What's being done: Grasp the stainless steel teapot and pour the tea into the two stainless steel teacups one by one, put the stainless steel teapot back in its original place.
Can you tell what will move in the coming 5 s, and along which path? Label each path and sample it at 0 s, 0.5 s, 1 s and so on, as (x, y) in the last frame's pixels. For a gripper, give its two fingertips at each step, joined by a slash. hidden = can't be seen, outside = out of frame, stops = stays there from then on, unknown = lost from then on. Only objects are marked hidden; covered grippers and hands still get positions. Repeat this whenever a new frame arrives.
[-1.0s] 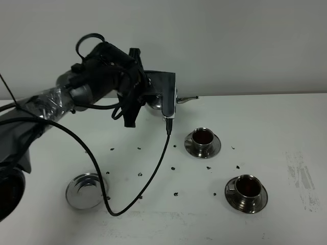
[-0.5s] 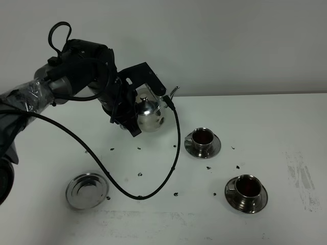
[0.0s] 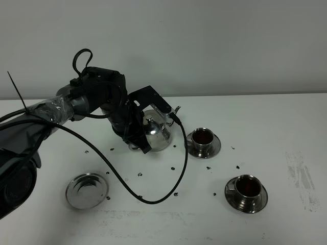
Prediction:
stainless steel teapot: (153, 132) (140, 119) (93, 147) (70, 169) (79, 178) (82, 182) stops
black robot gripper: (134, 139)/(138, 144) (118, 128)/(123, 133) (67, 162)/(73, 167) (47, 186)/(53, 191) (59, 194)/(65, 198) (62, 197)/(68, 201) (62, 194)/(68, 199) (55, 175)/(59, 186) (48, 156)/(50, 172) (44, 144)/(44, 163) outside

